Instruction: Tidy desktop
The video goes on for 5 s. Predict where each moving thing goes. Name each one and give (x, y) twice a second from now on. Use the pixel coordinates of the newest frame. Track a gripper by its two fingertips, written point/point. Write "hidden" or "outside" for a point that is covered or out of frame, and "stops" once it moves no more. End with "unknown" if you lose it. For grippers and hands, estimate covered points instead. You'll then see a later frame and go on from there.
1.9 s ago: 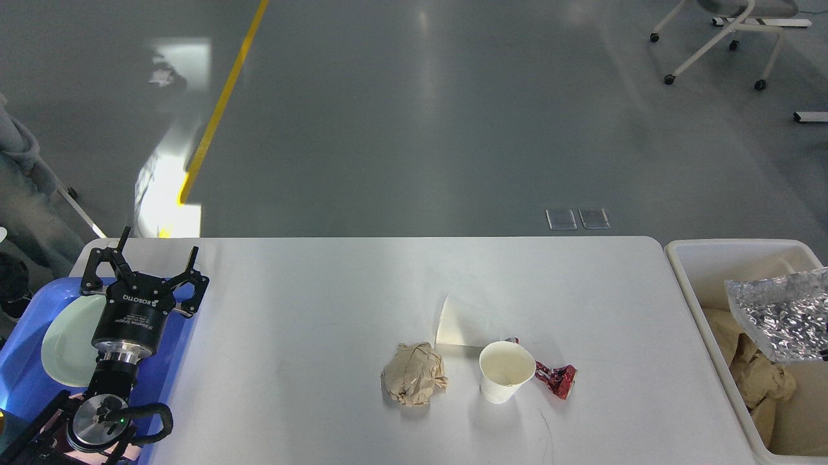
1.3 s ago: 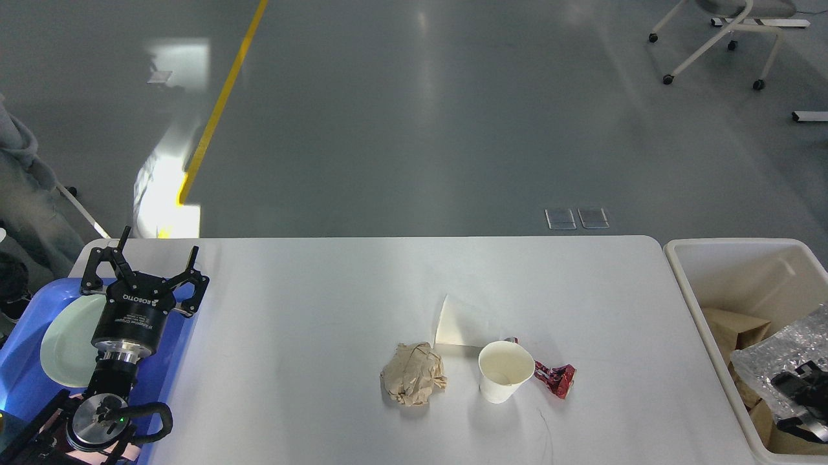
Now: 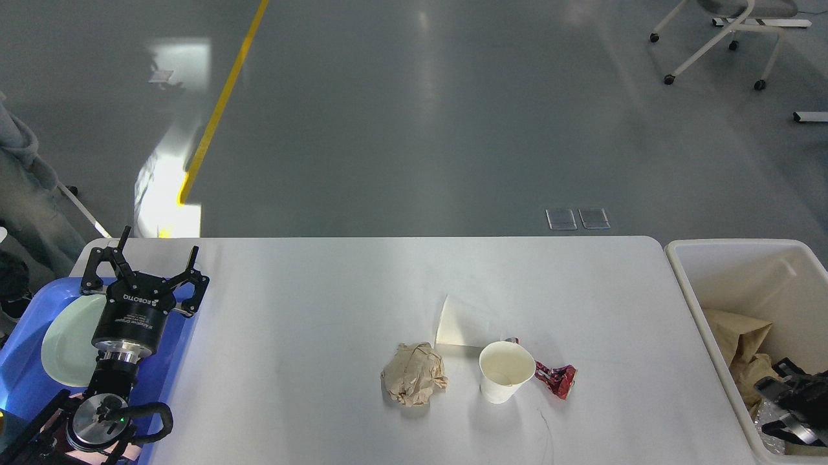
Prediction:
robot's right gripper: (804, 376)/outside (802, 367)/outside (766, 289)/(827, 319) (682, 221)/(756, 227) (630, 244)/(720, 247) (630, 245)/(720, 250) (544, 244)/(623, 242) (421, 310)/(486, 297) (391, 361)/(445, 349) (404, 362)/(454, 356) (396, 367)/(446, 366)

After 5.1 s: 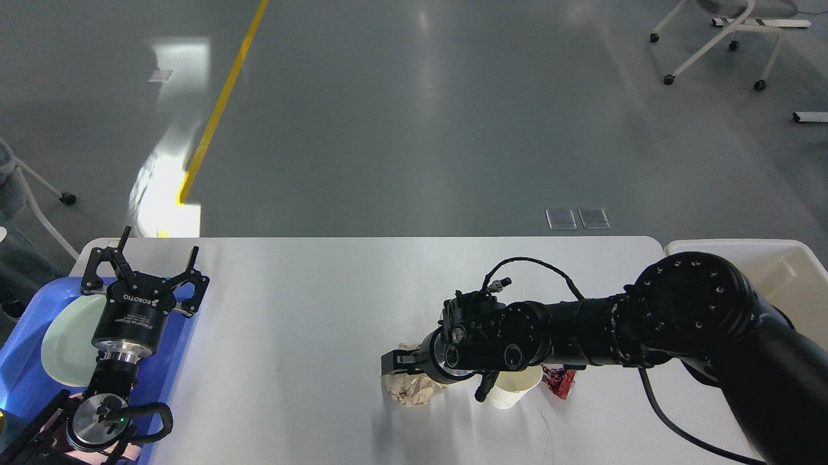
crumpled brown paper ball: (415, 373) (415, 373) (424, 377) (428, 381) (452, 363) (499, 324) (568, 320) (704, 337) (782, 382) (780, 396) (787, 388)
robot's right gripper: (396, 367)/(446, 366) (406, 372)/(434, 371) (421, 377)/(421, 377) (418, 381)/(418, 381) (440, 352)/(440, 352) (490, 307)/(490, 307) (555, 297)/(555, 297) (731, 325)/(731, 325) (791, 375)/(791, 375) (780, 392)/(780, 392) (773, 389)/(773, 389)

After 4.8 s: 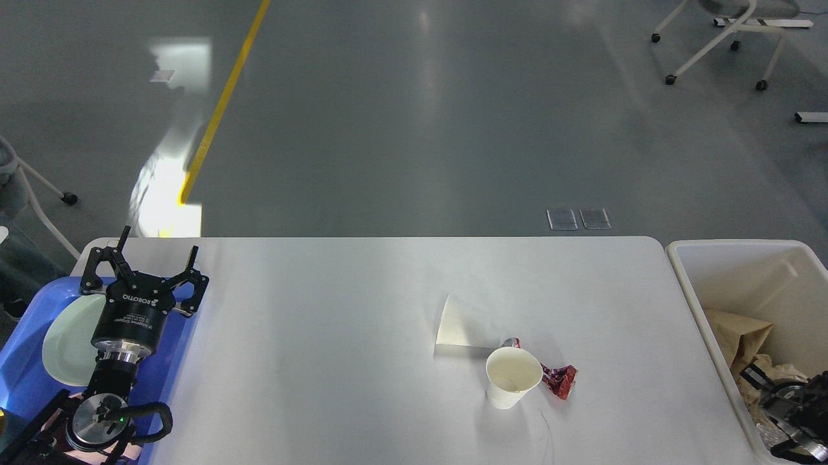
crumpled brown paper ball: (785, 390) (790, 385) hidden (768, 380) stops
robot's right gripper: (774, 391)/(774, 391) (758, 365)/(807, 404) (759, 361)/(807, 400) (748, 334)/(798, 368) (739, 265)/(805, 283) (690, 222)/(772, 230) (614, 220)/(705, 222) (598, 241)/(685, 244) (554, 280)/(630, 283) (522, 344)/(586, 347) (510, 372)/(564, 381)

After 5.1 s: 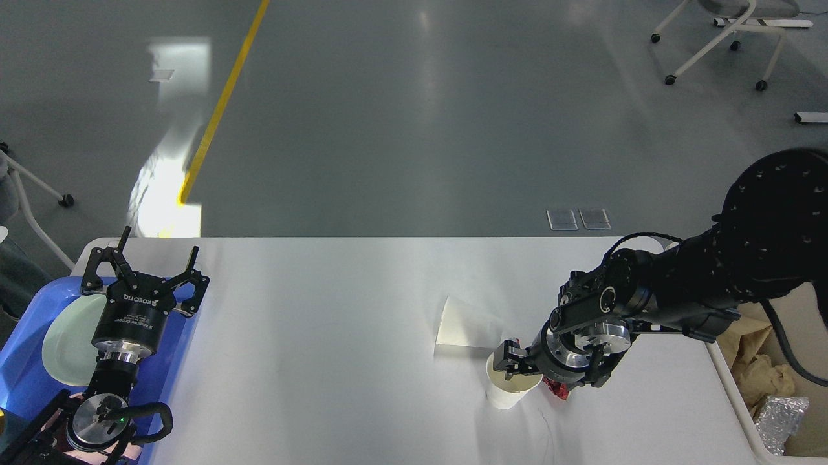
white paper cup: (512, 377) (512, 377) (512, 380) (507, 374) (518, 325) (543, 320) (678, 290) (780, 325) (789, 382) (784, 401) (774, 410)
robot's right gripper: (512, 373)/(563, 382) (529, 384)/(533, 386) (528, 385)/(528, 385) (523, 384)/(523, 384) (542, 324)/(542, 324) (565, 321)/(565, 321) (702, 299)/(702, 299) (825, 335)/(825, 335) (824, 398)/(824, 398) (815, 412)/(815, 412) (802, 379)/outside

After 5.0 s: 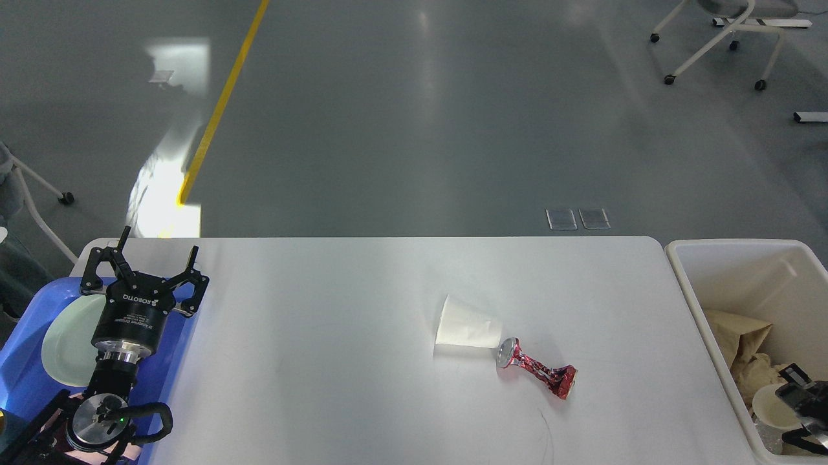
white paper cup: (774, 411) (757, 413) stops
robot's right gripper: (801, 379)/outside (798, 372)/outside (769, 324)/(825, 359) (679, 251)/(745, 263) (584, 231)/(662, 231) (580, 256)/(665, 262) (571, 245)/(657, 253) (525, 220)/(600, 225) (469, 256)/(527, 256) (465, 302)/(515, 301) (439, 308)/(483, 292)

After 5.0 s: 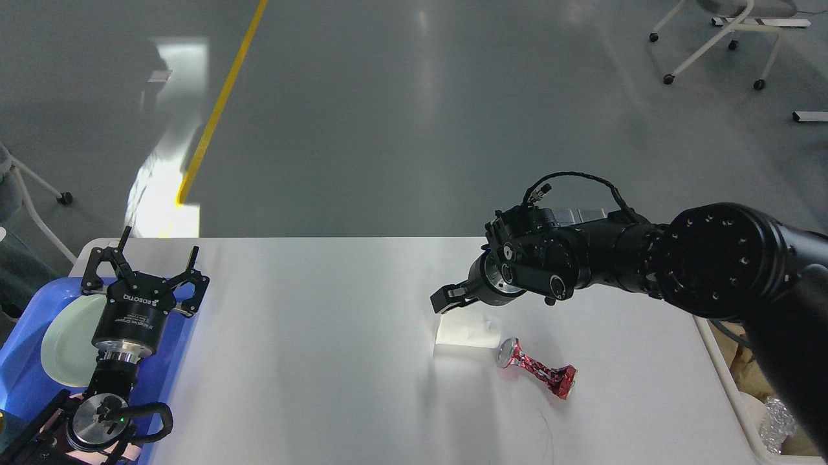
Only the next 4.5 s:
white paper cup: (467, 325) (467, 325) (467, 325) (460, 330) (460, 329) (461, 321) (486, 292) (543, 301) (619, 300) (715, 291)
robot's right gripper: (444, 306)/(489, 293) (439, 342)/(466, 304) (460, 344)/(484, 305) (456, 347)/(478, 313) (463, 332)/(474, 315) (470, 321)/(470, 321) (483, 287)/(483, 287) (548, 298)/(548, 298) (601, 293)/(601, 293) (726, 284)/(726, 284)

